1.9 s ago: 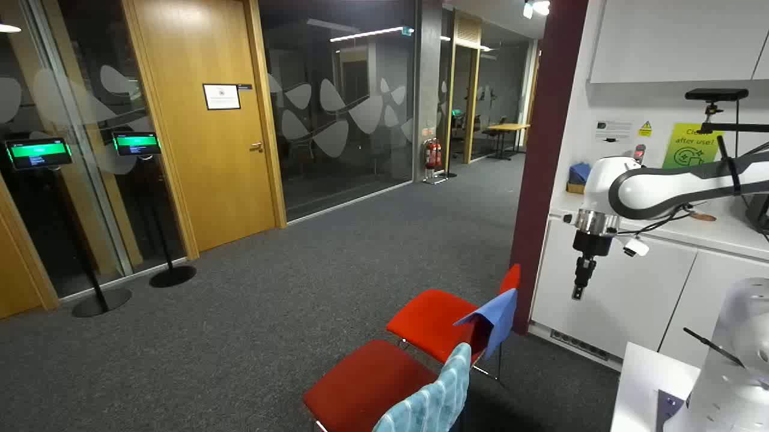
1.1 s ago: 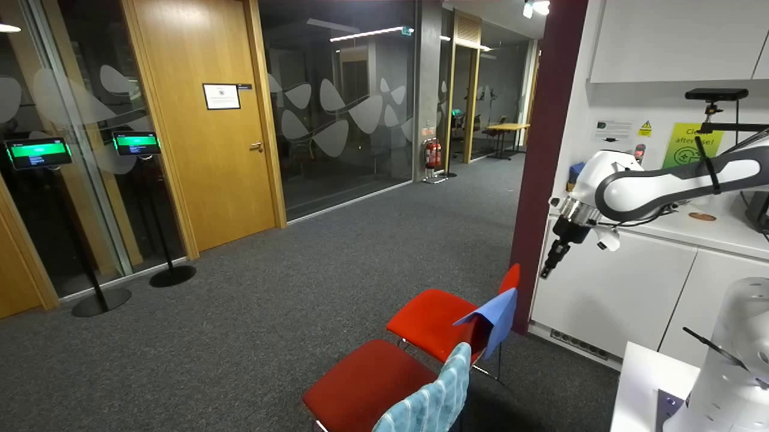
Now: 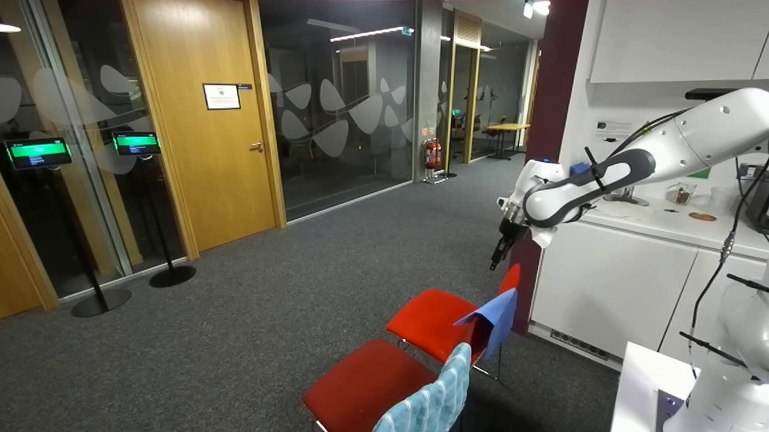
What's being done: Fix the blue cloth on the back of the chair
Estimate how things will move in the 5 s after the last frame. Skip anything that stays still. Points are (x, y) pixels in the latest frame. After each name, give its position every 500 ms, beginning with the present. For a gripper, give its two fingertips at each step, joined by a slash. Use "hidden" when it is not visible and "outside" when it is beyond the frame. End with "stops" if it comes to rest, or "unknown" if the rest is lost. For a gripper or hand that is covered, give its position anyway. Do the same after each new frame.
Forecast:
gripper: (500, 259)/(491, 270) (499, 260)/(492, 272) (491, 266)/(488, 280) (486, 269)/(486, 283) (485, 269)/(484, 284) (479, 272)/(479, 288) (471, 272)/(471, 287) (469, 279)/(470, 294) (471, 293)/(473, 309) (473, 299)/(477, 315) (468, 304)/(472, 321)

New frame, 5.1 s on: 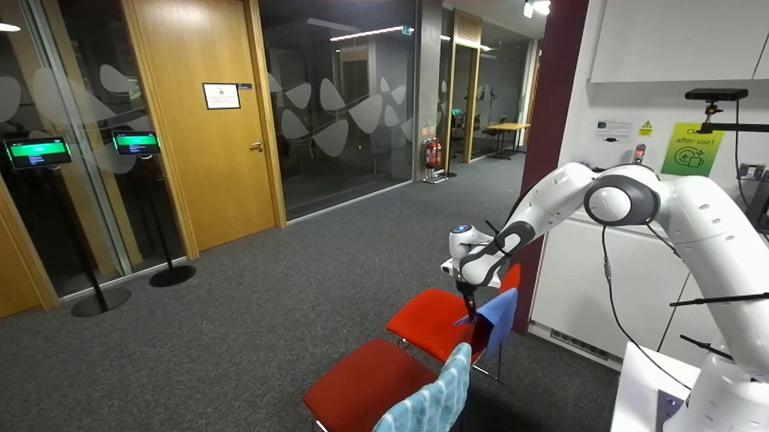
gripper: (468, 305)/(472, 321) (469, 302)/(473, 319) (471, 301)/(475, 317) (471, 306)/(474, 318) (473, 312)/(473, 314) (471, 308)/(471, 308) (469, 300)/(469, 300) (466, 295)/(468, 302) (464, 294)/(469, 310) stops

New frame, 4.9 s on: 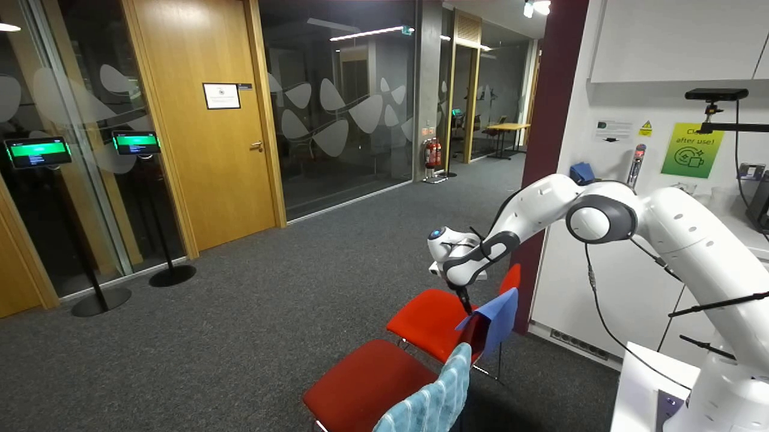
gripper: (465, 297)/(470, 313) (467, 303)/(472, 317) (470, 310)/(472, 314) (467, 307)/(467, 307) (457, 296)/(458, 296) (454, 294)/(455, 298) (451, 290)/(456, 303) (450, 288)/(456, 304) (450, 289)/(456, 305) (443, 285)/(448, 301) (444, 285)/(448, 301)

